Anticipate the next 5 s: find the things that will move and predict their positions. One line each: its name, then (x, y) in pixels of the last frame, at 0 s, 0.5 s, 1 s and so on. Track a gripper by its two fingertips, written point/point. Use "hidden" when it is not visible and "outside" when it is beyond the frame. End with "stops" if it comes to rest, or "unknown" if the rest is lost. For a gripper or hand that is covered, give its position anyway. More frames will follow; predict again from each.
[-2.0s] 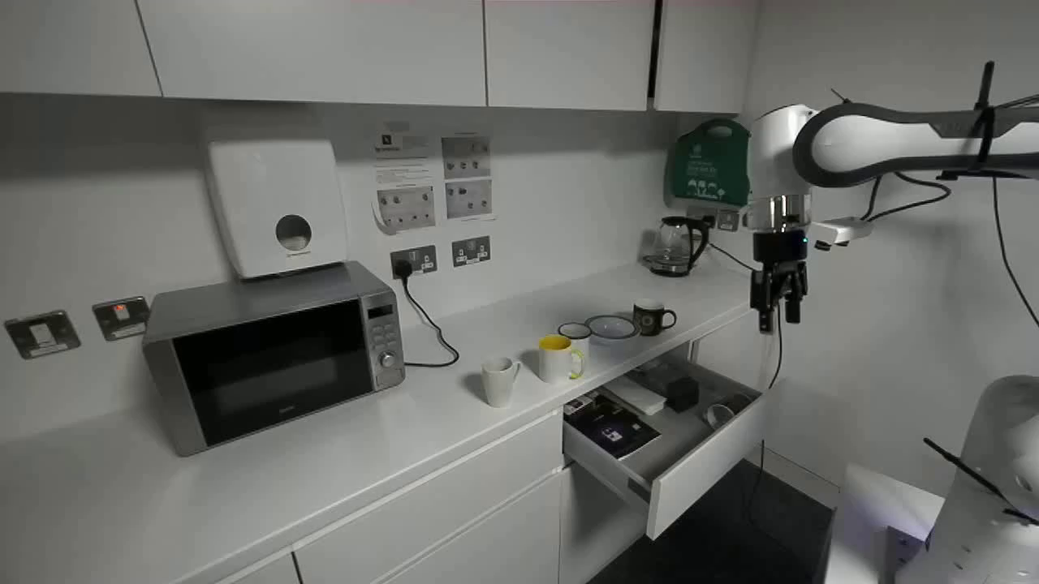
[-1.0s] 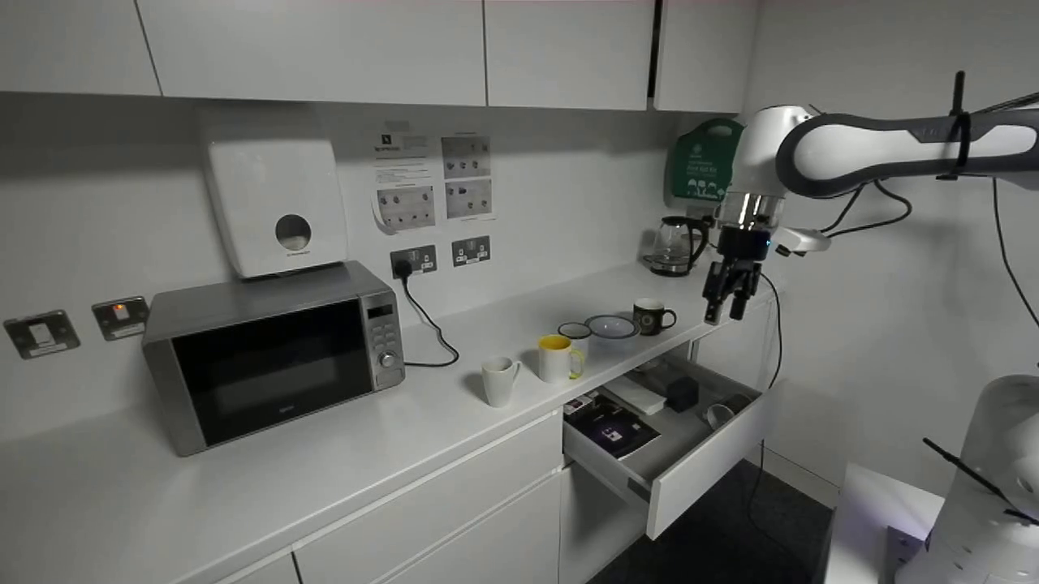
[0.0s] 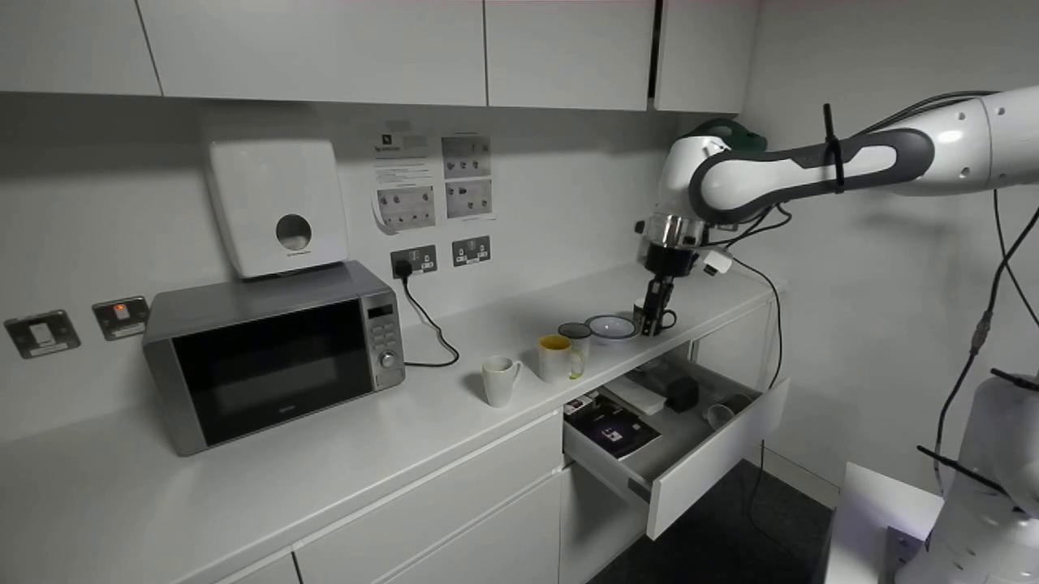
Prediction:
gripper: (653, 326)/(644, 337) (632, 338)/(621, 346) (631, 338)/(620, 346) (616, 339)/(604, 347) (586, 351)/(576, 360) (576, 349)/(566, 356) (571, 348)/(559, 354) (577, 344)/(565, 350) (584, 348)/(572, 353) stops

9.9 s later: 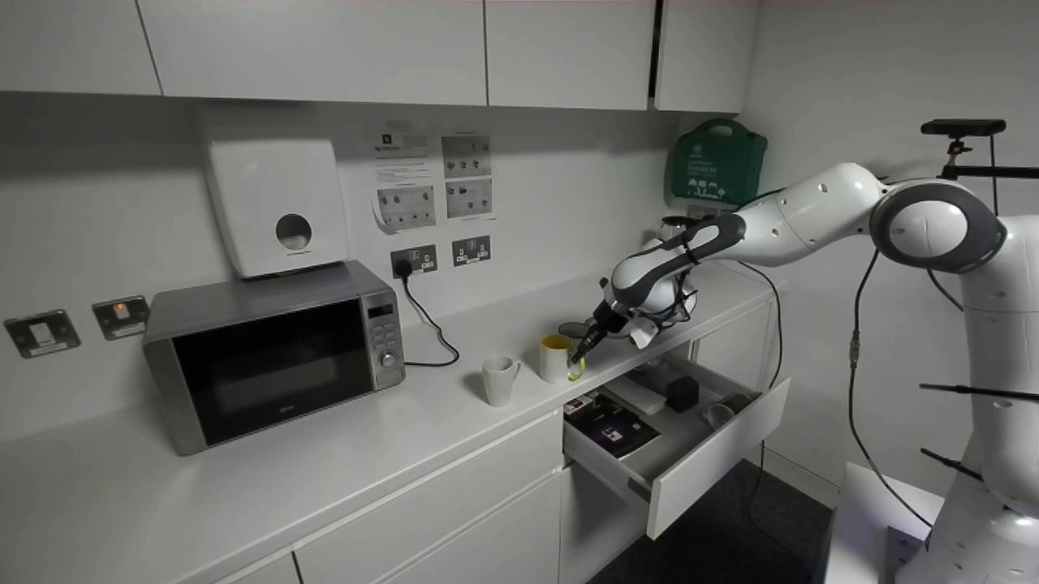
white mug with yellow interior and handle: (558, 359) (572, 351) (584, 333) (610, 347) (636, 361) (637, 373) (634, 389) (628, 397) (621, 405) (614, 410) (610, 414)
gripper: (575, 361)/(573, 363) (589, 355)/(586, 356) (602, 337)/(599, 338) (630, 349)/(628, 350) (657, 363)/(655, 364) (655, 374)/(653, 375) (652, 390)/(651, 391) (646, 397)/(644, 399) (638, 404)/(636, 406) (628, 408)/(627, 409) (624, 412)/(622, 414)

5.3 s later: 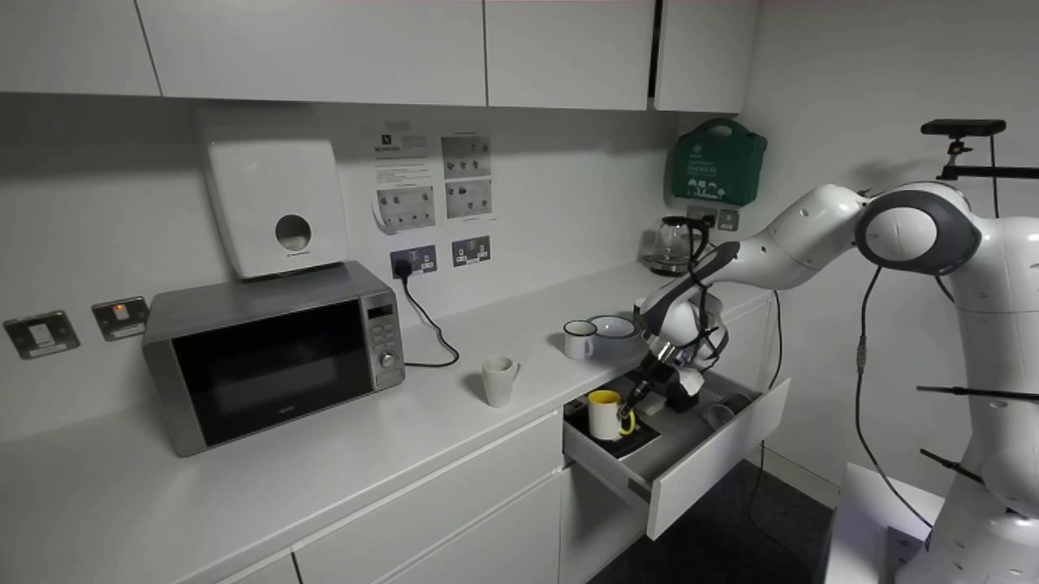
gripper: (625, 415)/(623, 417) (627, 420)/(625, 422) (626, 425)/(624, 427) (623, 429)/(621, 430) (622, 430)/(620, 432) (623, 425)/(618, 431) (625, 416)/(616, 426) (625, 389)/(614, 396) (627, 353)/(612, 354) (631, 341)/(613, 339) (629, 347)/(608, 344)

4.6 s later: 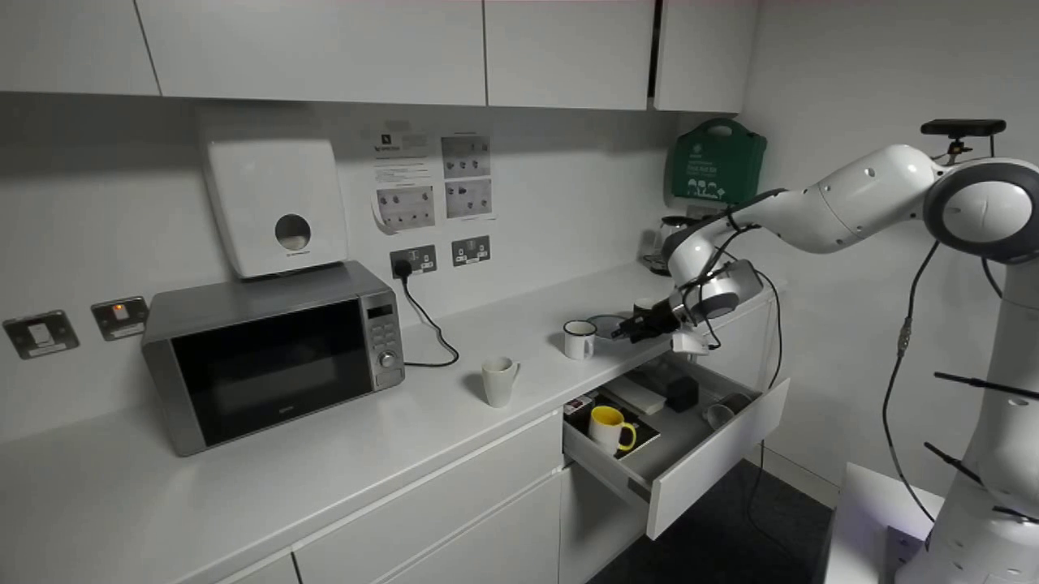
gripper: (631, 342)/(612, 339) (628, 346)/(608, 344) (626, 345)/(605, 343) (631, 350)/(609, 351) (631, 351)/(609, 351) (632, 351)/(610, 351) (632, 353)/(610, 353) (632, 348)/(609, 347) (625, 335)/(603, 334) (618, 329)/(595, 328) (614, 325)/(589, 326)

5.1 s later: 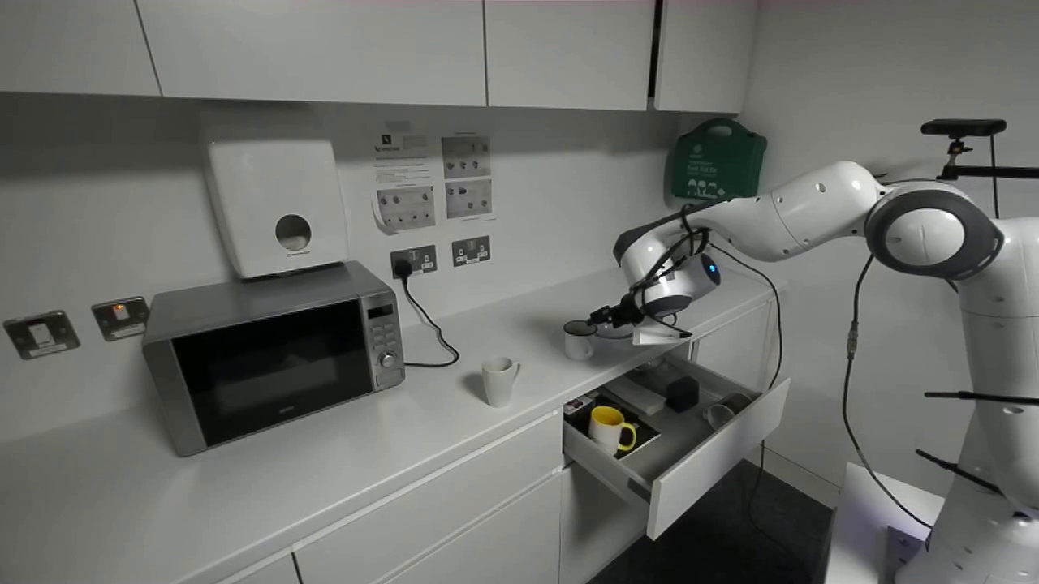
gripper: (614, 326)/(589, 326) (612, 329)/(588, 329) (609, 333)/(584, 334) (610, 339)/(585, 341) (606, 337)/(581, 339) (601, 339)/(576, 342) (601, 343)/(581, 347) (593, 345)/(587, 346) (593, 345)/(589, 345) (597, 338)/(593, 338) (604, 334)/(600, 334)

